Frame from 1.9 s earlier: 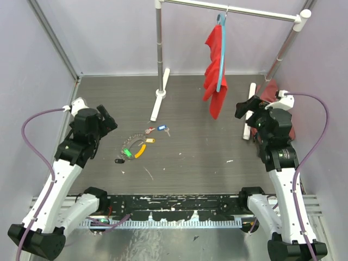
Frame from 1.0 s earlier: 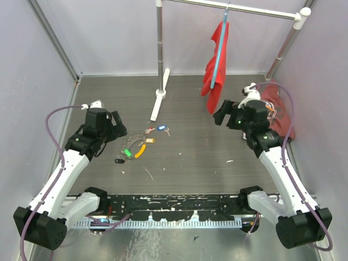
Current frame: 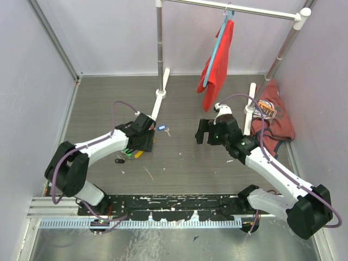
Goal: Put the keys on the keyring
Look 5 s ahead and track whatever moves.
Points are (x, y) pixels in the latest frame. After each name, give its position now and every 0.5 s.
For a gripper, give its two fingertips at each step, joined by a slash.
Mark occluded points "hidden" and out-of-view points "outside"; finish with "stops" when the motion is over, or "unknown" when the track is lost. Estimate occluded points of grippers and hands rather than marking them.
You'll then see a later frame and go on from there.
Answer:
large metal keyring with yellow grip: (134, 147) (134, 147) (136, 147) (141, 150) (151, 152) (164, 148) (169, 141) (171, 138) (172, 137) (173, 136) (177, 129)
robot's left gripper: (138, 148)/(149, 149) (141, 148)/(149, 150) (145, 147)/(149, 148) (150, 148)/(152, 148) (158, 149)/(160, 150) (171, 145)/(173, 146) (176, 139)/(178, 140) (179, 139)/(181, 140) (179, 139)/(180, 140) (179, 138)/(181, 139) (173, 131)/(186, 141)
robot's right gripper: (197, 136)/(215, 136) (197, 138)/(215, 136) (197, 137)/(215, 136) (197, 137)/(215, 136) (188, 136)/(204, 139) (185, 130)/(195, 134) (183, 131)/(190, 133) (182, 130)/(185, 132) (181, 132)/(184, 133) (180, 133)/(182, 134) (184, 131)/(184, 131)

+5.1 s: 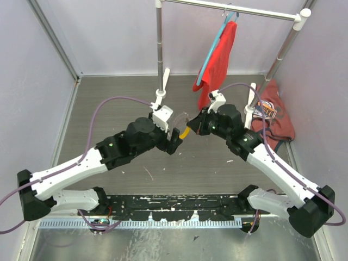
large metal keyring with yellow grip: (179, 126) (177, 122) (174, 128) (173, 135) (172, 138) (172, 139) (169, 141) (164, 145) (161, 138) (158, 113) (164, 107)
key with red tag: hidden hidden (183, 124) (180, 130) (180, 133) (179, 136) (180, 138) (179, 140) (176, 134) (172, 114) (180, 109)
robot's left gripper: (168, 129)/(182, 139) (154, 116)/(168, 131) (159, 118)/(168, 135) (170, 126)/(173, 135) (169, 129)/(172, 138) (171, 135)/(172, 138) (166, 134)/(166, 135) (164, 153)/(165, 153) (155, 135)/(155, 136) (154, 111)/(155, 111) (161, 105)/(162, 106)
robot's right gripper: (188, 124)/(188, 124) (188, 121)/(188, 121) (186, 126)/(186, 126) (185, 131)/(185, 131) (185, 133)/(185, 133) (186, 135)/(186, 135) (196, 131)/(198, 119) (218, 114)/(230, 104) (213, 114)/(227, 103) (200, 120)/(217, 102) (204, 107)/(221, 90)

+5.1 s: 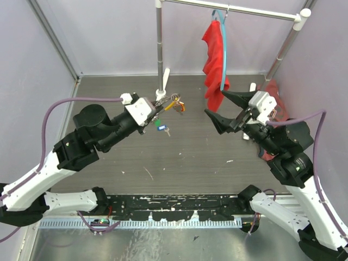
large metal keyring with yellow grip: (165, 106) (167, 104) (166, 97) (169, 92) (171, 90) stops
key with red tag: (182, 108) (178, 109) (177, 101) (180, 96) (182, 96) (183, 96) (183, 96) (184, 96) (182, 96) (181, 95) (181, 98)
robot's left gripper: (162, 104)/(162, 105) (163, 101)/(164, 102) (161, 94)/(162, 95) (167, 89)/(168, 90) stops
robot's right gripper: (205, 108)/(220, 90) (200, 102)/(208, 91) (195, 87)/(200, 81) (189, 80)/(189, 78) (188, 80)/(188, 79) (188, 81)/(187, 80) (186, 81)/(186, 80) (184, 82)/(184, 81) (184, 82)/(184, 82) stops

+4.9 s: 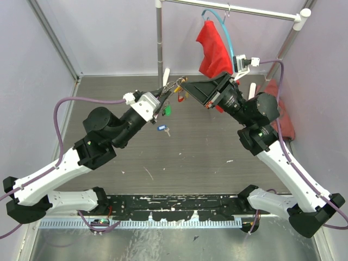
large metal keyring with yellow grip: (172, 91) (173, 95) (188, 104) (191, 120) (190, 123) (189, 126) (189, 132) (189, 140) (186, 129) (188, 141) (178, 143)
key with red tag: (181, 97) (182, 100) (192, 101) (195, 113) (194, 119) (192, 124) (193, 129) (195, 133) (187, 125) (189, 133) (184, 139)
robot's left gripper: (169, 89)/(170, 90) (169, 93)/(170, 94) (170, 98)/(181, 115) (169, 102)/(177, 117) (180, 110)/(184, 121) (186, 114)/(188, 124) (191, 121)/(192, 128) (192, 125)/(192, 125) (186, 122)/(186, 122) (185, 127)/(185, 127) (180, 133)/(180, 133)
robot's right gripper: (181, 83)/(181, 83) (184, 84)/(184, 84) (189, 88)/(189, 88) (197, 103)/(197, 103) (196, 113)/(196, 113) (194, 120)/(194, 120) (193, 122)/(193, 122) (194, 125)/(194, 125) (197, 130)/(199, 118) (195, 126)/(198, 115) (190, 134)/(191, 125)

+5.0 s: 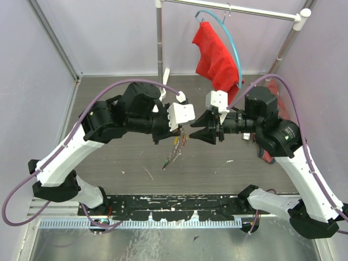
large metal keyring with yellow grip: (177, 144) (183, 142) (182, 150) (180, 146) (183, 142) (179, 134) (180, 126) (188, 126) (194, 126) (189, 128) (186, 129)
key with red tag: (184, 140) hidden (187, 143) (182, 141) (182, 137) (179, 127) (183, 118) (189, 119) (195, 121) (192, 121) (191, 122)
robot's left gripper: (180, 133)/(180, 133) (181, 135)/(181, 135) (182, 137)/(182, 137) (182, 137)/(182, 137) (177, 129)/(179, 142) (171, 123)/(173, 130) (178, 114)/(179, 116) (186, 113)/(186, 115) (191, 115)/(191, 117) stops
robot's right gripper: (190, 135)/(190, 125) (185, 138)/(185, 130) (182, 137)/(182, 132) (182, 135)/(182, 135) (181, 130)/(181, 130) (180, 113)/(180, 113) (188, 107)/(188, 107) (190, 108)/(190, 108) (190, 108)/(190, 108) (191, 108)/(191, 108) (189, 114)/(189, 105)

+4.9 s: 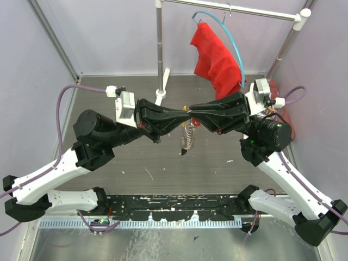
large metal keyring with yellow grip: (188, 129) (179, 132) (177, 143) (174, 143) (177, 144) (178, 146) (180, 147) (181, 147) (181, 146) (181, 143) (182, 139)
key with red tag: (195, 121) (177, 127) (178, 138) (178, 138) (179, 139) (183, 141) (186, 142) (187, 142) (188, 141) (188, 139) (185, 136)
robot's left gripper: (191, 114)/(191, 114) (180, 119)/(180, 119) (177, 133)/(177, 133) (177, 133)/(177, 133) (177, 134)/(177, 134) (182, 135)/(182, 135) (182, 135)/(182, 135) (182, 135)/(182, 135) (177, 128)/(179, 138) (171, 123)/(173, 132) (183, 123)/(184, 132)
robot's right gripper: (191, 111)/(190, 106) (194, 130)/(194, 117) (184, 131)/(184, 122) (182, 136)/(181, 128) (180, 137)/(179, 129) (179, 136)/(179, 133) (181, 138)/(180, 131) (182, 135)/(182, 134) (184, 133)/(184, 133) (187, 131)/(187, 131) (186, 128)/(186, 128)

